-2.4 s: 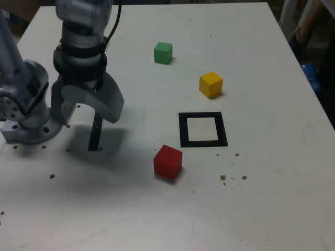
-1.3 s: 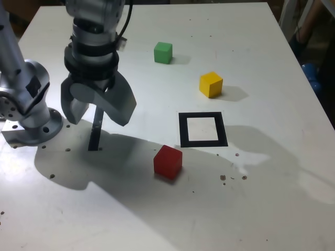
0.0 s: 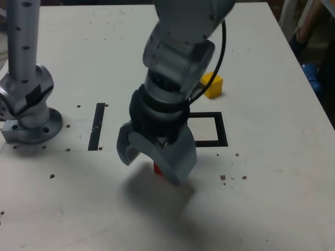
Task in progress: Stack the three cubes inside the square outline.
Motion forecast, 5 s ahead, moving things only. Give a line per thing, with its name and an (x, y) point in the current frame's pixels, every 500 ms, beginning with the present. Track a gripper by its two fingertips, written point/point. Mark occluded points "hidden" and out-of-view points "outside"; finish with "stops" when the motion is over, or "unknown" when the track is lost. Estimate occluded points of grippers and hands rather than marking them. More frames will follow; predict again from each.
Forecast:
red cube: (168, 163) (168, 163) (166, 162) (168, 157) (181, 144) (194, 131) (202, 124) stops
gripper: (177, 186)/(137, 157) (164, 178)/(147, 166) (162, 174)/(148, 164) (173, 165)/(158, 157) (195, 135)/(179, 130) (204, 135)/(189, 130) (230, 141)/(187, 127) (232, 119)/(188, 108) (230, 83)/(192, 80) (225, 94)/(193, 90) (207, 94)/(196, 93)

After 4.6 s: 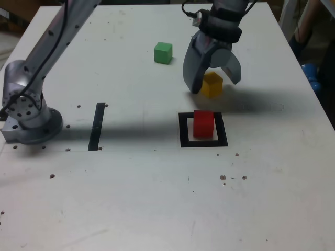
yellow cube: (211, 85) (209, 85) (205, 86) (205, 90) (204, 95) (204, 100) (206, 105) (206, 109) stops
gripper: (223, 94)/(194, 90) (208, 94)/(196, 93) (209, 94)/(197, 93) (214, 89)/(200, 86) (209, 104)/(194, 101) (208, 110)/(192, 106) (226, 119)/(193, 110) (233, 120)/(189, 108) (206, 78)/(163, 70) (175, 58)/(135, 46) (171, 56)/(135, 43)

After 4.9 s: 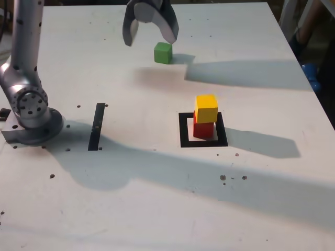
green cube: (163, 53) (163, 53) (163, 53) (160, 54) (158, 55) (158, 39) (175, 56) (189, 73) (202, 89) (206, 91) (209, 93)
gripper: (171, 55)/(134, 42) (174, 67)/(141, 55) (168, 65)/(149, 58) (161, 59)/(150, 55) (162, 60)/(151, 56) (164, 46)/(152, 41) (182, 64)/(167, 60) (201, 88)/(185, 84) (208, 97)/(193, 92) (216, 96)/(199, 91) (240, 103)/(193, 87)

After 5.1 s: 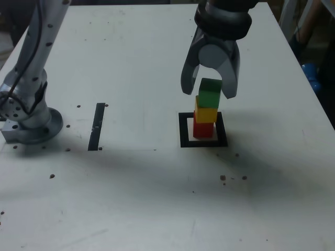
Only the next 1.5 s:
gripper: (240, 103)/(193, 87) (206, 82)/(157, 68) (153, 92)/(107, 76) (129, 117)/(85, 103)

